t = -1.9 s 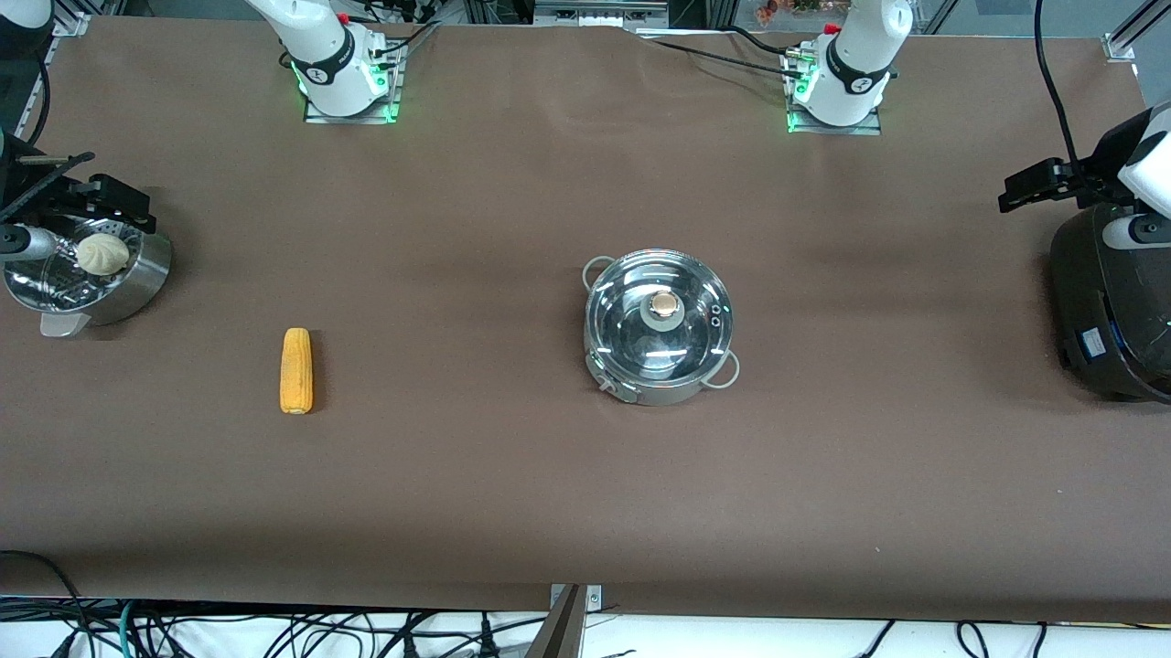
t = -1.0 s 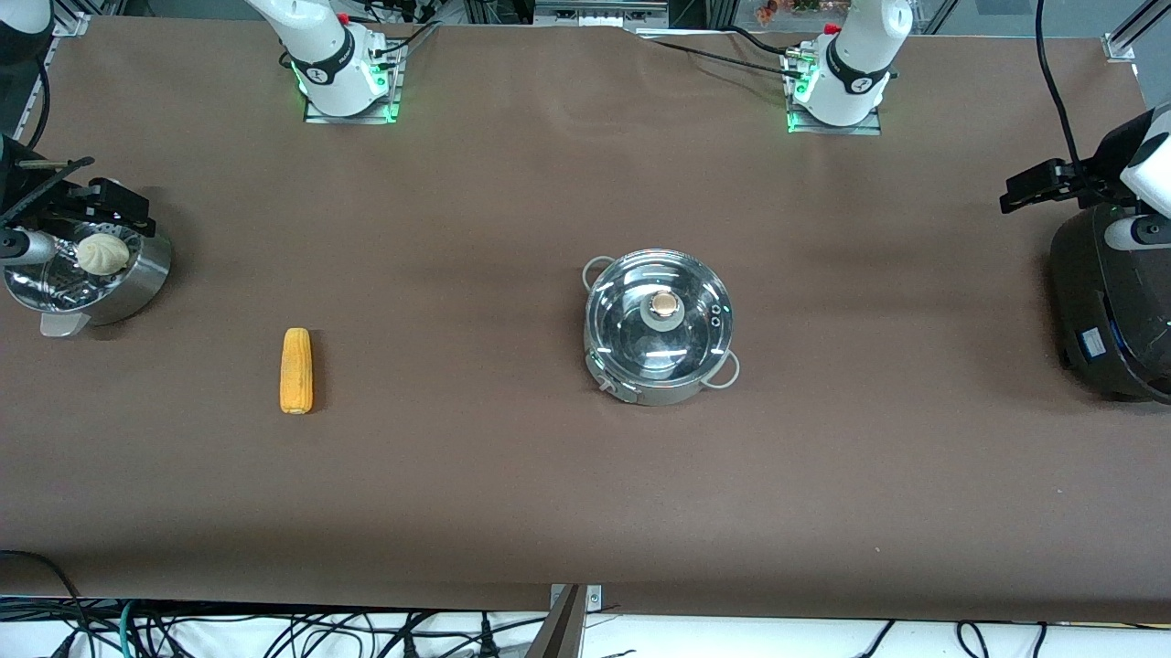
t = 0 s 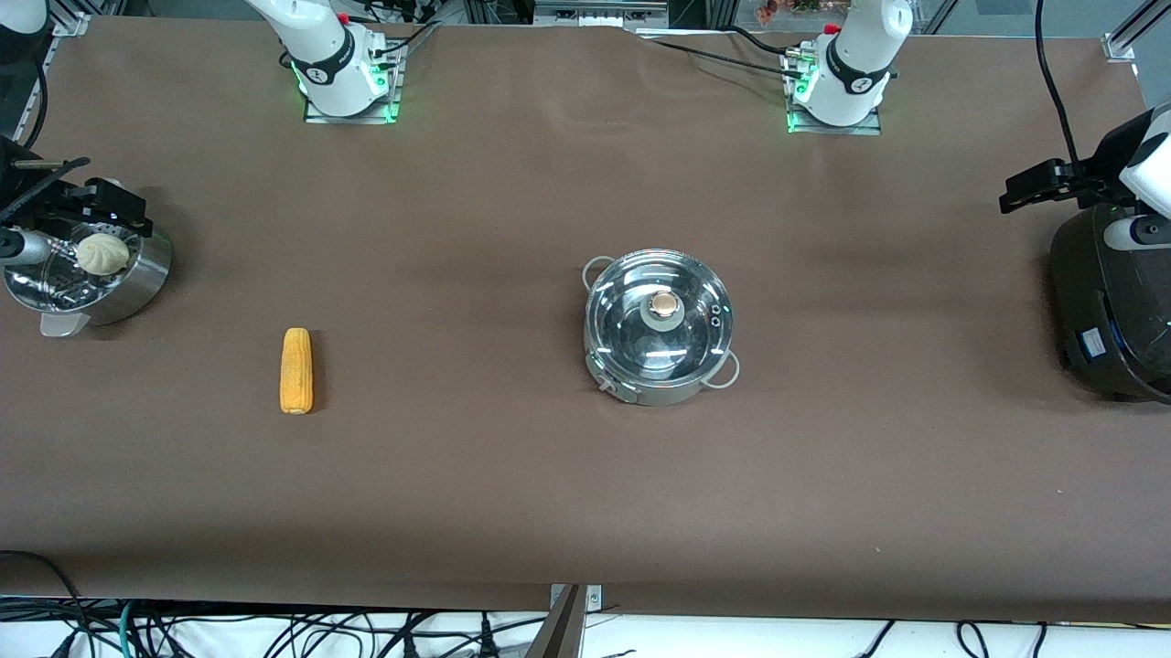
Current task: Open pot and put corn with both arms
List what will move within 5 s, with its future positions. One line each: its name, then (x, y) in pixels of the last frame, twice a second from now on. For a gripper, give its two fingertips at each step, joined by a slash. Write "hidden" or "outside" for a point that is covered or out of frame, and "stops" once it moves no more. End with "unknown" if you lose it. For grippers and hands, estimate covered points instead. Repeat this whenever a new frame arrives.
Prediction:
robot's left gripper: (1005, 204)/(1077, 200) (1004, 204)/(1077, 200) (1004, 208)/(1076, 204) (1004, 208)/(1076, 204) (1004, 208)/(1077, 204) (1004, 208)/(1077, 205) (1007, 210)/(1079, 207) (1002, 226)/(1075, 223) (910, 234)/(977, 229) (790, 251)/(854, 246) (685, 269)/(743, 262)
robot's right gripper: (72, 233)/(146, 230) (72, 233)/(146, 230) (79, 240)/(151, 237) (114, 280)/(181, 277) (179, 337)/(237, 333) (221, 366)/(275, 361) (249, 371)/(300, 365) (267, 379)/(316, 374) (270, 378)/(318, 373) (266, 379)/(314, 373) (276, 377)/(313, 372)

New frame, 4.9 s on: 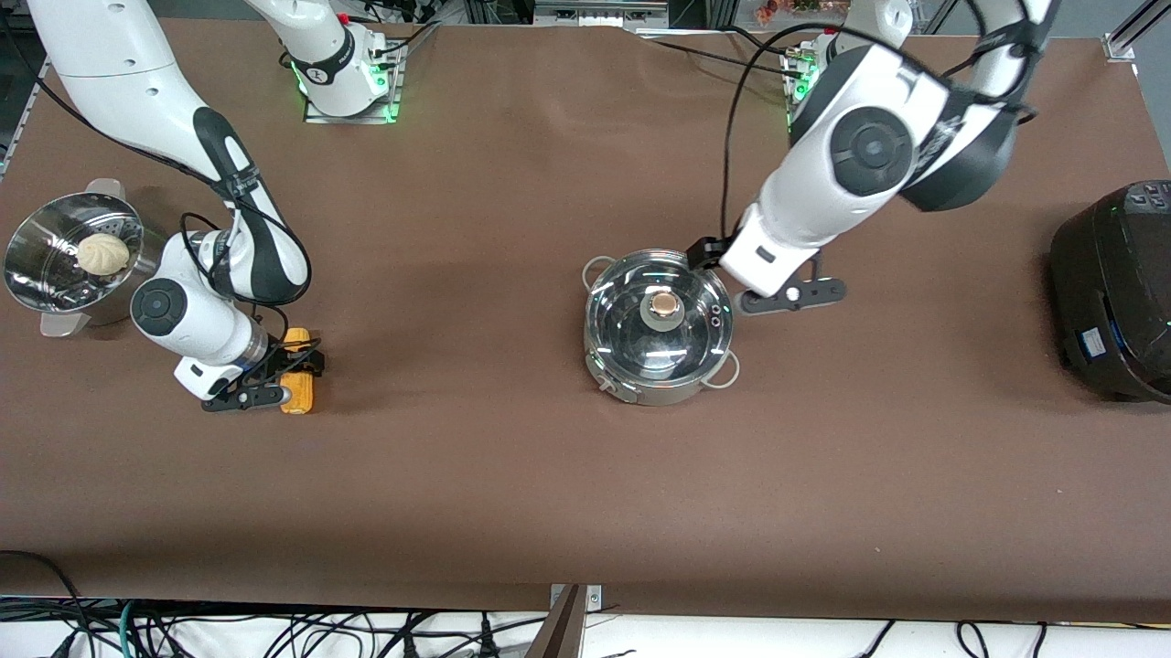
yellow corn cob: (296, 371) (290, 367) (284, 363) (276, 359) (260, 352) (229, 334) (225, 329) (245, 327) (347, 319) (466, 309) (570, 302)
glass pot lid with knob: (661, 314) (661, 314) (661, 314) (661, 314) (661, 314) (661, 314) (661, 314) (721, 313) (782, 325) (843, 341) (889, 355)
robot's left gripper: (704, 267)/(764, 259) (656, 287)/(712, 279) (641, 294)/(695, 285) (638, 302)/(688, 293) (636, 308)/(683, 300) (643, 309)/(675, 303) (647, 307)/(675, 302) (700, 301)/(730, 295) (794, 316)/(825, 314) (855, 331)/(884, 333) (891, 342)/(918, 347)
robot's right gripper: (271, 377)/(316, 371) (285, 377)/(306, 374) (285, 374)/(302, 371) (272, 365)/(290, 362) (257, 359)/(277, 356) (225, 342)/(246, 338) (222, 337)/(244, 333) (237, 336)/(259, 332) (311, 322)/(333, 320) (444, 301)/(465, 304) (569, 309)/(590, 310)

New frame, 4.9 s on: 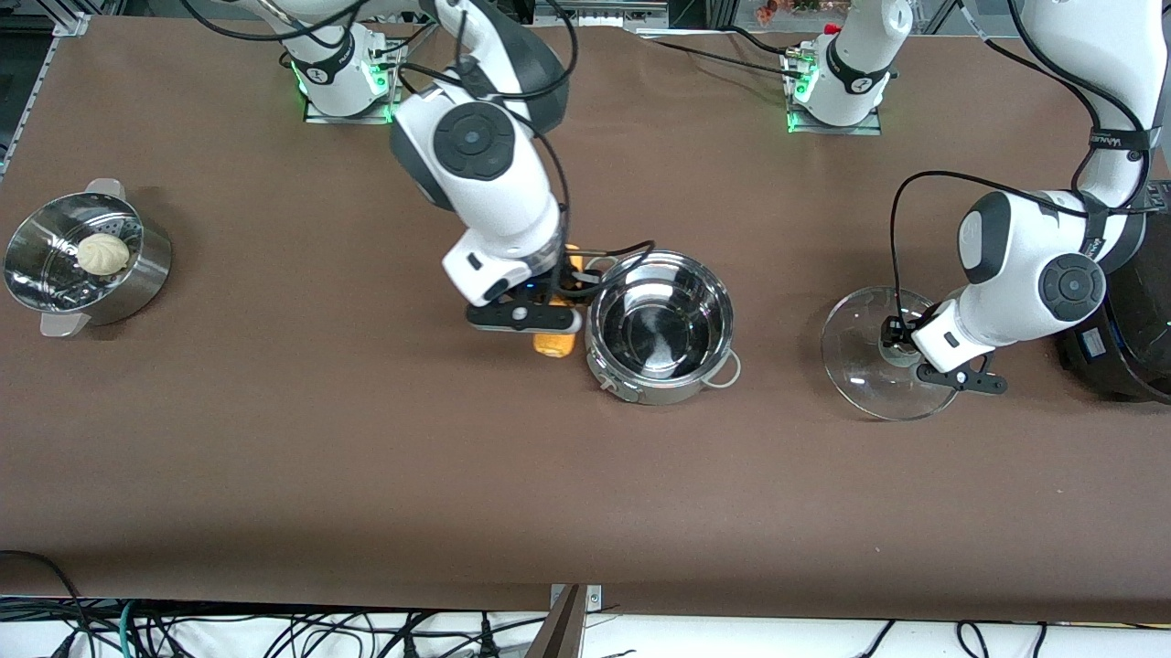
yellow corn cob: (556, 302) (613, 303) (661, 305) (661, 313) (663, 315) (675, 319) (684, 329) stops
robot's left gripper: (888, 341)/(916, 346) (892, 352)/(918, 357) (887, 358)/(916, 363) (880, 351)/(929, 360) (903, 327)/(956, 336) (944, 296)/(1006, 305) (1004, 230)/(1076, 241) (1046, 185)/(1127, 195) (1036, 194)/(1115, 203) stops
robot's right gripper: (548, 308)/(569, 309) (626, 302)/(647, 300) (650, 313)/(669, 310) (651, 324)/(669, 321) (651, 323)/(671, 321) (642, 317)/(688, 310) (617, 318)/(672, 310) (504, 323)/(571, 319) (318, 346)/(390, 347) (114, 342)/(192, 351) (53, 308)/(125, 318)

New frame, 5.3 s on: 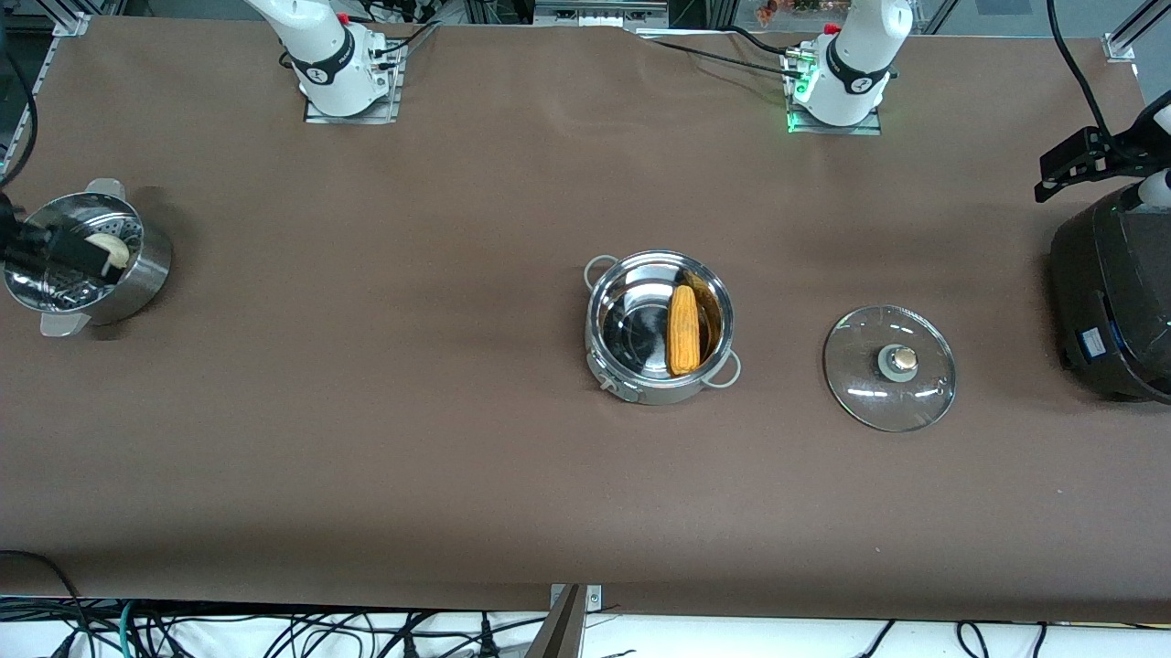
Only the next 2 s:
robot's right gripper: (48, 268)/(116, 278) (40, 223)/(113, 232) (54, 216)/(129, 223) (78, 222)/(155, 226) (73, 224)/(149, 229)

